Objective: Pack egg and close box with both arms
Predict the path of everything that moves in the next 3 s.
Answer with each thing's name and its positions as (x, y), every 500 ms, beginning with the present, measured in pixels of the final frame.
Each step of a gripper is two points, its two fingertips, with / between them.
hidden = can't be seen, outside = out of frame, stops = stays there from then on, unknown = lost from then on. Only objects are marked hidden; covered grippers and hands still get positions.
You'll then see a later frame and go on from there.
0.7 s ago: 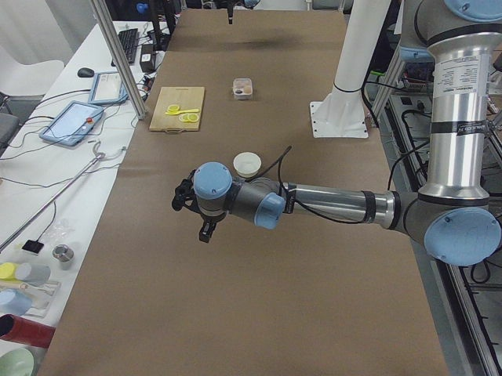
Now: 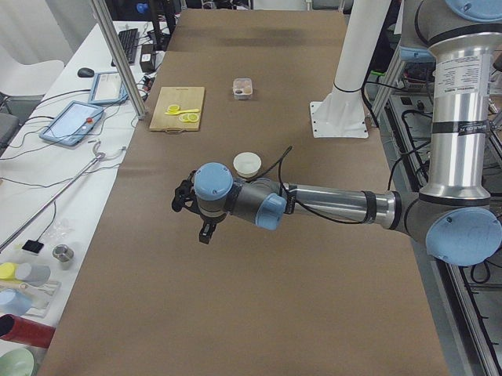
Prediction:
robot's left gripper: (208, 236)/(219, 211) (207, 238)/(218, 212) (205, 247)/(215, 221) (207, 272)/(217, 245) (208, 285)/(218, 258) stops
robot's right gripper: (236, 8)/(236, 1) outside stops

